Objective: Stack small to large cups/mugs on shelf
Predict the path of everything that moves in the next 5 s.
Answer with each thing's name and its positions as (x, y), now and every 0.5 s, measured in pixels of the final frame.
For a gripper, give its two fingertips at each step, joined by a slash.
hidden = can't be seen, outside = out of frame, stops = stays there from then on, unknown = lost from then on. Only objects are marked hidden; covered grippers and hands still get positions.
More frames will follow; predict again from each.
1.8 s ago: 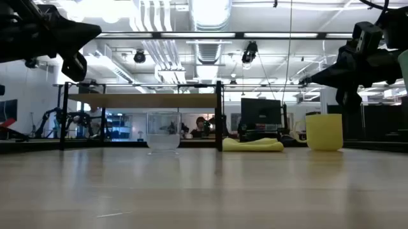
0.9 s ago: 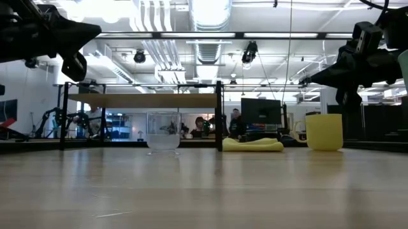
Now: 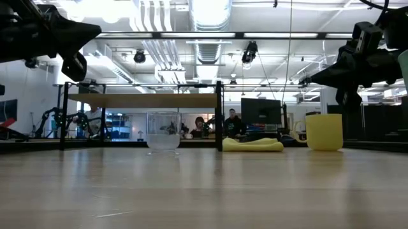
robot's left gripper: (100, 35)/(100, 35) (100, 35)/(100, 35) (100, 32)/(100, 32) (99, 16)/(99, 16) (131, 26)/(131, 26) (169, 30)/(169, 30) (176, 54)/(178, 51) (169, 81)/(170, 76) (164, 95)/(166, 92) (157, 103)/(158, 100) (156, 109)/(157, 107)
robot's right gripper: (312, 80)/(312, 80) (312, 80)/(312, 80) (310, 73)/(310, 73) (308, 65)/(308, 65) (311, 32)/(311, 32) (309, 37)/(309, 37) (308, 38)/(308, 38) (307, 44)/(307, 44) stops

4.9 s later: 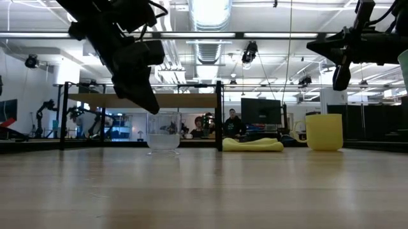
clear glass mug: (163, 131) (159, 130) (150, 114) (128, 75) (106, 53) (108, 65) (109, 76) (109, 78) (110, 78) (113, 80) (115, 81)
robot's left gripper: (155, 108)/(155, 106) (157, 118)/(158, 116) (159, 97)/(159, 97) (133, 47)/(133, 47) (114, 37)/(114, 37) (110, 54)/(110, 54) (121, 66)/(121, 66) (122, 68)/(122, 68) (122, 69)/(122, 69) (126, 73)/(126, 73) (126, 72)/(126, 72)
robot's right gripper: (307, 46)/(307, 46) (305, 50)/(305, 50) (305, 50)/(305, 50) (305, 51)/(305, 51) stops

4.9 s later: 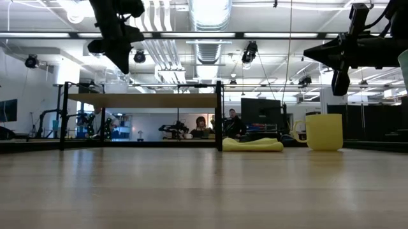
robot's left gripper: (126, 71)/(126, 71) (124, 72)/(125, 72) (129, 63)/(132, 62) (157, 20)/(159, 16) (180, 6)/(182, 2) (183, 4)/outside outside outside outside stops
robot's right gripper: (304, 54)/(304, 54) (304, 54)/(304, 54) (304, 54)/(304, 54) (312, 4)/(312, 4) (311, 5)/(311, 5) (313, 25)/(313, 26) (326, 60)/(325, 62) (330, 94)/(329, 94) (336, 111)/(336, 110) (319, 114)/(319, 114) (329, 119)/(328, 119)

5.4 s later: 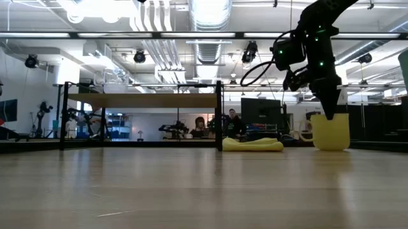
yellow mug: (329, 132) (294, 96) (258, 60) (221, 49) (203, 39) (198, 30) (196, 29) (198, 29) (201, 31) stops
robot's left gripper: outside outside outside (162, 6)/(163, 2) (168, 15)/(169, 11) (176, 11)/(177, 6) (176, 10)/(177, 7) (176, 11)/(176, 10) (173, 20)/(173, 19) stops
robot's right gripper: (329, 120)/(329, 120) (319, 101)/(319, 101) (269, 39)/(269, 39) (226, 35)/(226, 35) (212, 29)/(212, 29) (208, 14)/(208, 14) (207, 12)/(207, 12) (206, 11)/(206, 11) (204, 9)/(204, 9) (205, 13)/(205, 13) (206, 14)/(206, 14)

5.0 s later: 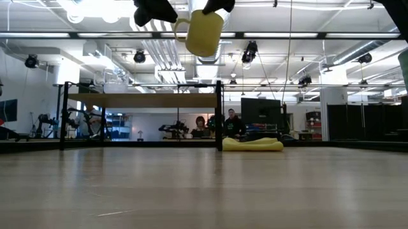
yellow mug: (203, 32) (203, 32) (204, 34) (203, 33) (202, 31) (202, 31) (196, 38) (187, 50) (177, 61) (161, 66) (156, 70)
robot's left gripper: (173, 20)/(174, 17) (182, 23)/(183, 19) (183, 25)/(184, 21) (182, 26)/(183, 22) (181, 31)/(182, 28) (181, 28)/(181, 26) (180, 29)/(181, 27) (175, 37)/(176, 36) (159, 54)/(160, 54) (142, 57)/(144, 56) (137, 66)/(138, 66)
robot's right gripper: (206, 14)/(206, 14) (206, 12)/(206, 12) (205, 12)/(205, 12) (205, 12)/(205, 12) (205, 12)/(205, 12) (205, 12)/(205, 12) (205, 12)/(205, 13) outside outside stops

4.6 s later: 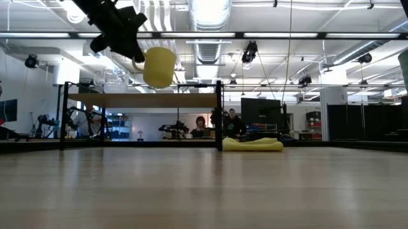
yellow mug: (157, 67) (156, 71) (155, 75) (154, 78) stops
tall green cup: (405, 73) (405, 73) (405, 73) (405, 73) (405, 73) (405, 73) (405, 73) (405, 73) (405, 73) (382, 66) (323, 48)
robot's left gripper: (141, 58)/(142, 58) (137, 67)/(138, 67) (137, 73)/(139, 72) (135, 74)/(138, 73) (141, 64)/(146, 61) (136, 32)/(140, 28) (130, 22)/(133, 16) (136, 30)/(139, 25) (136, 24)/(139, 19) (135, 21)/(138, 16) (137, 18)/(139, 13)
robot's right gripper: outside outside outside outside outside outside (350, 22)/(352, 24) outside outside outside outside

